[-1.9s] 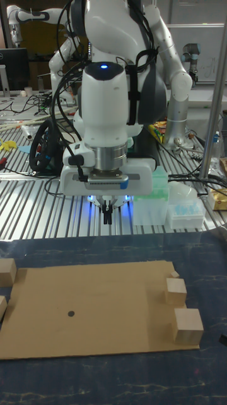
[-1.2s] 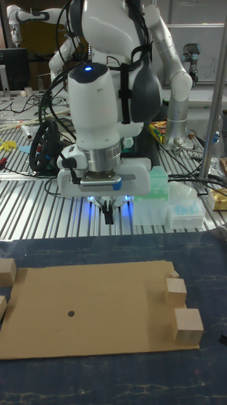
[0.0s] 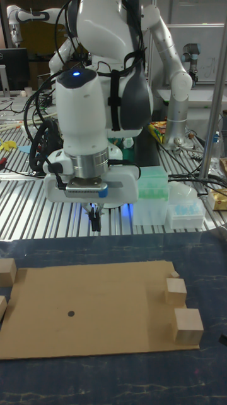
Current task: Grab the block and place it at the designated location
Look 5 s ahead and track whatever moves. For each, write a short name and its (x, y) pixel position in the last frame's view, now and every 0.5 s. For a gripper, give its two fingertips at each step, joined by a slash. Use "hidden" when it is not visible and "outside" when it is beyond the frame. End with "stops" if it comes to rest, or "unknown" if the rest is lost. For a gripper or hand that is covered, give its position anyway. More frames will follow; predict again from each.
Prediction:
robot gripper: (94, 231)/(99, 231) (93, 231)/(97, 232) (92, 231)/(96, 232) (92, 231)/(96, 233) (92, 231)/(96, 233) (80, 232)/(84, 233) (65, 233)/(69, 234) (50, 234)/(54, 234) (37, 234)/(41, 235) (34, 234)/(38, 235) (34, 234)/(38, 235)

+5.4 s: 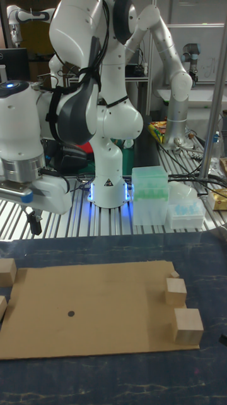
robot gripper: (34, 233)/(38, 235) (32, 232)/(41, 235) (29, 231)/(44, 236) (27, 230)/(47, 237) (24, 228)/(49, 238) (22, 227)/(52, 238) (14, 225)/(40, 235) (5, 223)/(28, 231) (0, 221)/(18, 229) (0, 222)/(7, 229) (0, 227)/(6, 233)

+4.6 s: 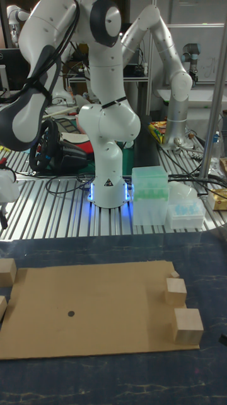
robot gripper: (0, 222)/(5, 228) (0, 228)/(6, 234) (0, 233)/(7, 239) (0, 238)/(8, 243) (0, 239)/(8, 244) (0, 244)/(10, 249) (0, 250)/(12, 254) (0, 255)/(15, 260) (0, 262)/(18, 266) (0, 265)/(19, 269) (0, 267)/(18, 271)

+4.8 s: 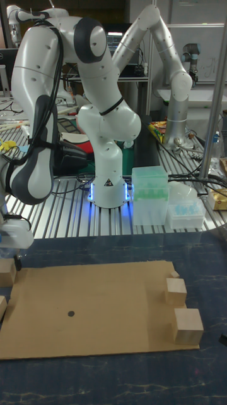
wooden block: (3, 273) (3, 273) (3, 273) (2, 270) (2, 266) (1, 262) (2, 259) (8, 258) (17, 262) (26, 266) (29, 269)
robot gripper: (0, 267)/(19, 270) (0, 267)/(17, 271) (0, 268)/(15, 271) (0, 265)/(14, 269) (0, 261)/(12, 265) (0, 257)/(10, 261) (0, 254)/(12, 259) (1, 252)/(18, 258) (9, 255)/(27, 263) (16, 259)/(36, 267) (19, 261)/(40, 271)

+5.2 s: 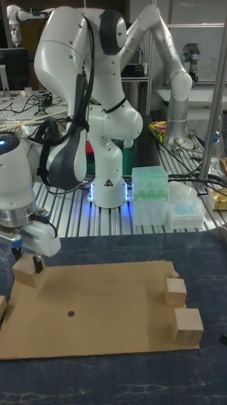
wooden block: (29, 270) (29, 270) (29, 270) (38, 274) (48, 280) (56, 284) (60, 291) (63, 298) (65, 302) (66, 305) (67, 306)
robot gripper: (19, 262)/(39, 273) (18, 263)/(40, 272) (18, 263)/(40, 272) (27, 267)/(49, 277) (38, 273)/(59, 282) (47, 277)/(67, 287) (51, 283)/(71, 294) (54, 290)/(74, 301) (56, 294)/(76, 306) (57, 297)/(77, 309) (56, 295)/(79, 309)

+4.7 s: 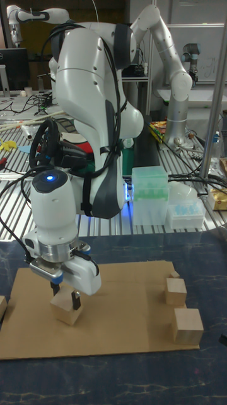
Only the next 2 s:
robot gripper: (57, 297)/(77, 309) (56, 294)/(80, 308) (55, 291)/(83, 307) (55, 276)/(85, 290) (54, 261)/(87, 272)

